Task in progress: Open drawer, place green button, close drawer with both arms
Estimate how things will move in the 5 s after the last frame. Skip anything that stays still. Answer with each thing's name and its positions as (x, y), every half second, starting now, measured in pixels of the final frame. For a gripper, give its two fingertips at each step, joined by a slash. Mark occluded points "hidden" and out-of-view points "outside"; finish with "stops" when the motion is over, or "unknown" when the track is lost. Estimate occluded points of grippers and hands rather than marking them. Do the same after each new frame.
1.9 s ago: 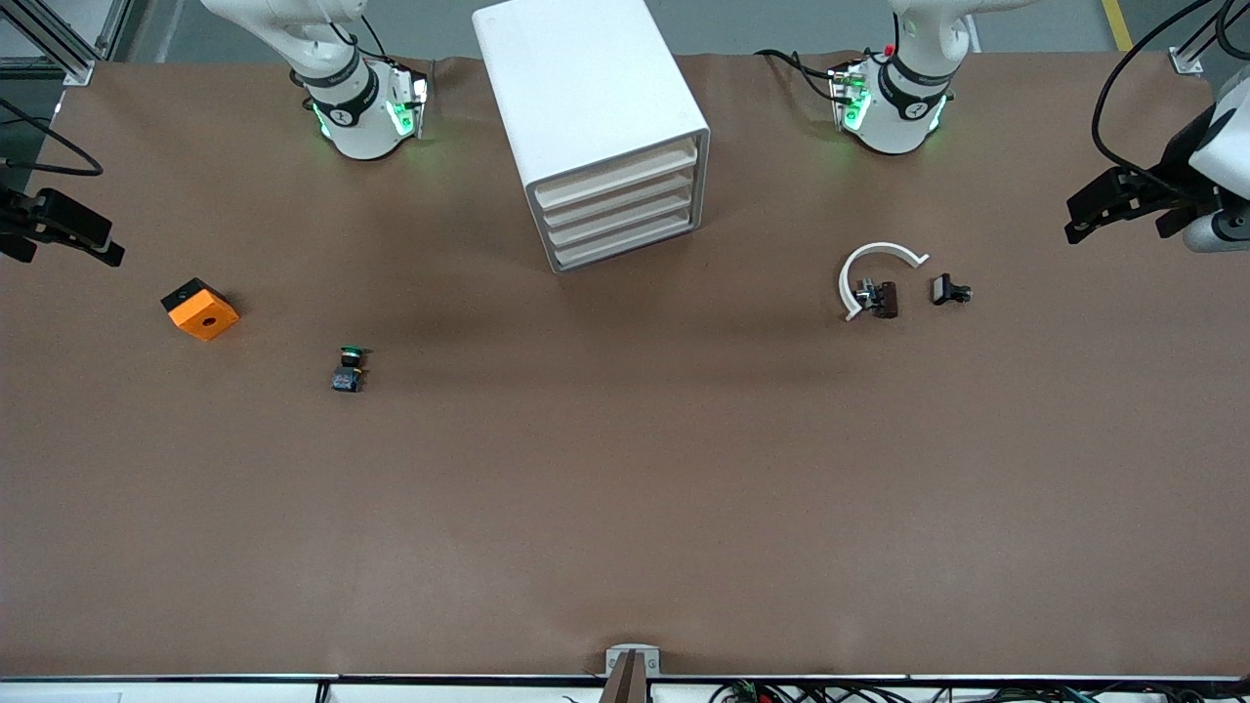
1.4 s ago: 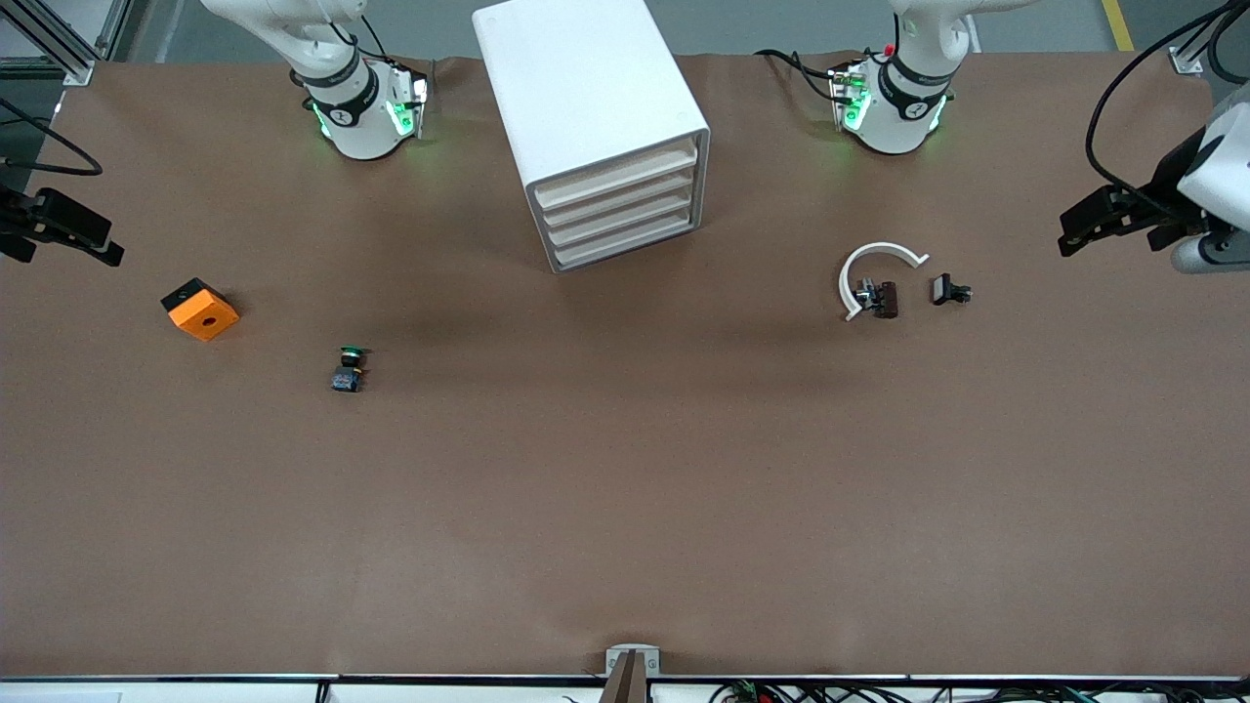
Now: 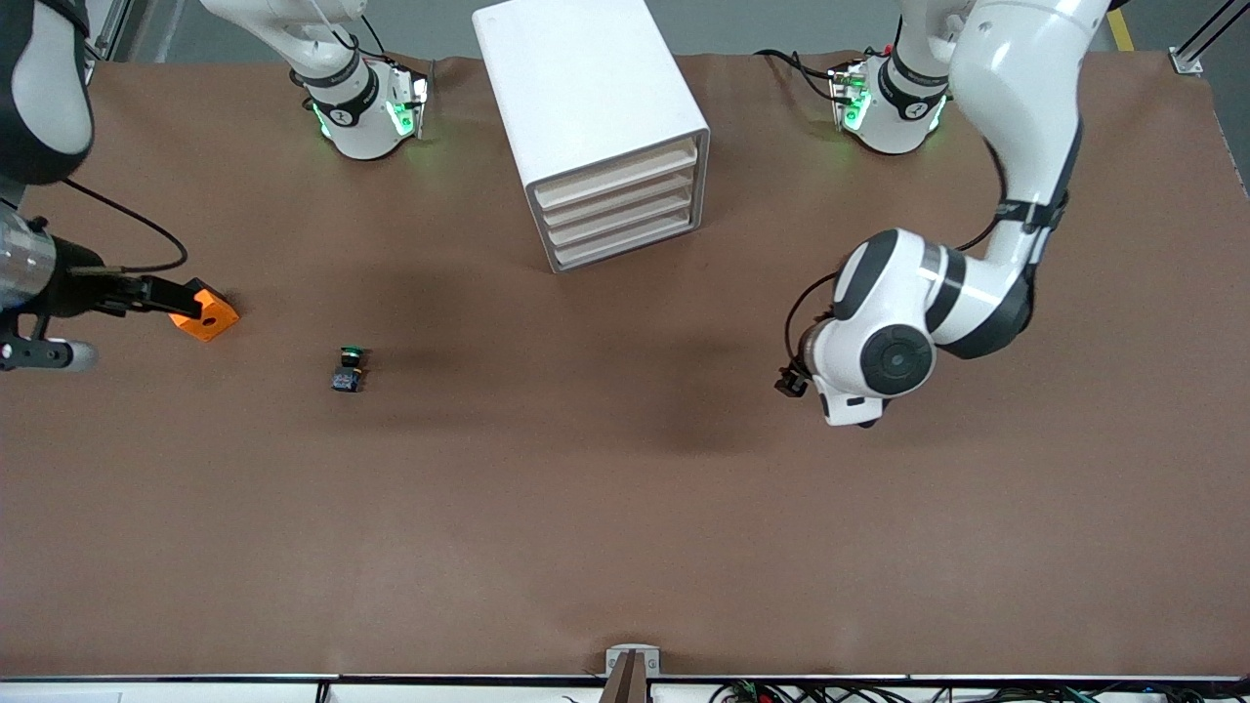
green push button: (350, 369) (350, 369) (350, 369) (350, 369) (350, 369) (350, 369) (349, 367) (344, 353) (338, 339) (373, 305) (513, 258)
white cabinet drawer: (609, 182) (609, 182) (609, 182) (609, 182) (609, 182) (609, 182) (611, 185) (620, 210) (629, 234) (633, 246) (633, 246)
robot's left gripper: (786, 369)/(817, 322) (725, 341)/(731, 291) (668, 293)/(670, 247) (642, 260)/(637, 232) (627, 231)/(622, 212) (624, 216)/(620, 201) (621, 208)/(620, 205) (633, 234)/(632, 231) (645, 270)/(644, 267) (657, 313)/(654, 284) (713, 364)/(712, 311)
robot's right gripper: (128, 310)/(197, 312) (185, 350)/(246, 353) (231, 369)/(287, 373) (265, 370)/(318, 375) (299, 366)/(349, 374) (319, 361)/(366, 368) (336, 361)/(360, 364) (340, 362)/(357, 365) (331, 340)/(349, 343) (359, 289)/(379, 298) (509, 239)/(525, 253)

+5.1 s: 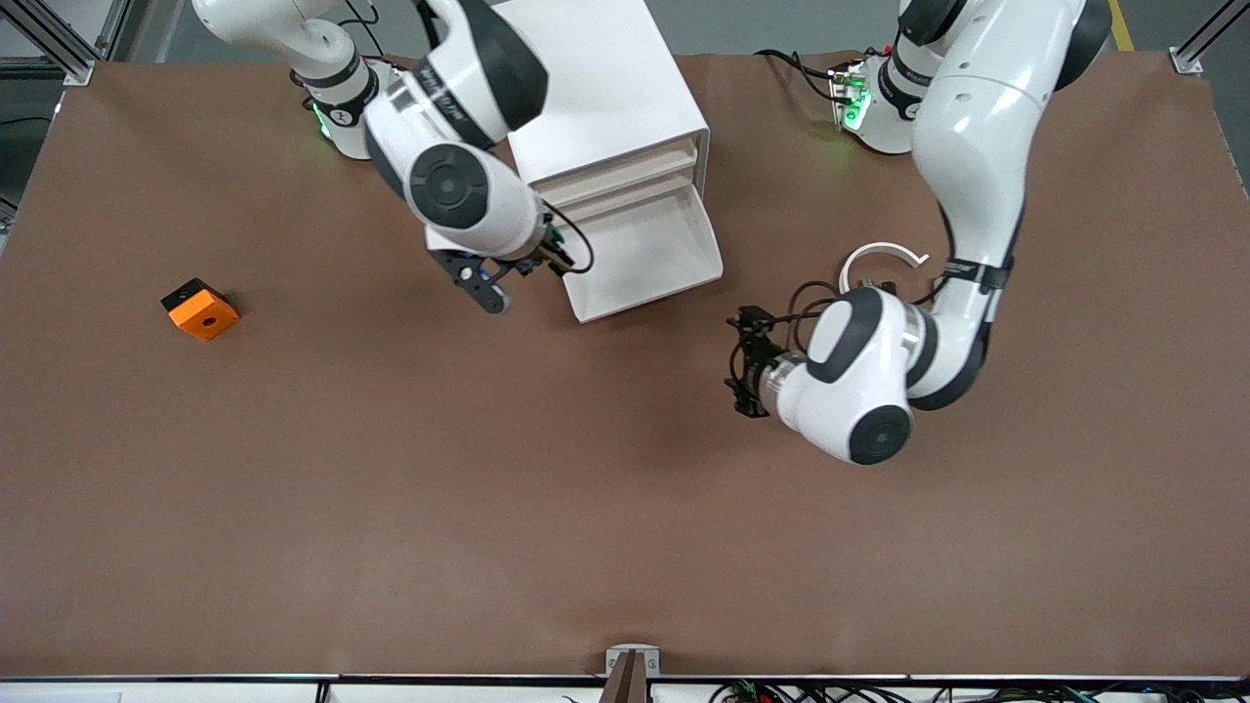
green push button: (549, 248) (621, 256) (631, 266) (637, 269) hidden hidden (636, 257) (633, 251) (622, 231) hidden hidden
white cabinet drawer: (633, 246) (633, 246) (633, 246) (633, 246) (633, 246) (633, 246) (632, 245) (629, 236) (620, 213) (612, 191) (610, 182)
robot's left gripper: (728, 376)/(729, 321) (805, 412)/(819, 352) (828, 419)/(874, 377) (799, 424)/(851, 397) (762, 394)/(812, 375) (735, 364)/(784, 350) (710, 342)/(760, 332) (675, 304)/(724, 296) (642, 272)/(690, 261) (620, 240)/(668, 228) (619, 243)/(666, 230)
robot's right gripper: (536, 236)/(552, 251) (611, 242)/(623, 258) (626, 248)/(637, 264) (629, 246)/(639, 262) (640, 246)/(651, 261) (638, 240)/(657, 268) (636, 213)/(670, 256) (556, 193)/(601, 236) (414, 192)/(477, 221) (251, 222)/(323, 231) (132, 257)/(206, 257)

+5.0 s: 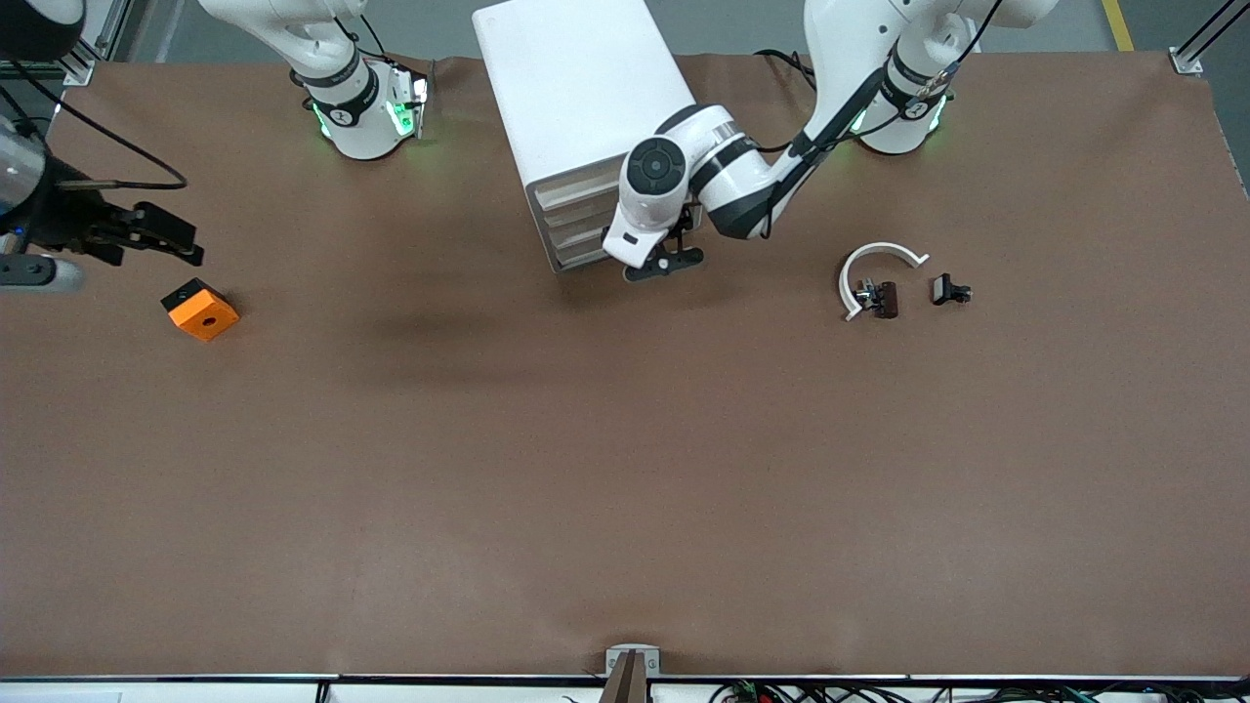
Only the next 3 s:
robot's left gripper: (620, 247)/(667, 234) (712, 382)/(759, 355) (863, 451)/(907, 418) (985, 429)/(1041, 396) (1068, 322)/(1148, 295) (1066, 237)/(1148, 223) (1049, 205)/(1131, 199)
robot's right gripper: (124, 258)/(198, 258) (91, 259)/(167, 260) (75, 254)/(154, 255) (58, 247)/(139, 248) (46, 245)/(128, 247) stops

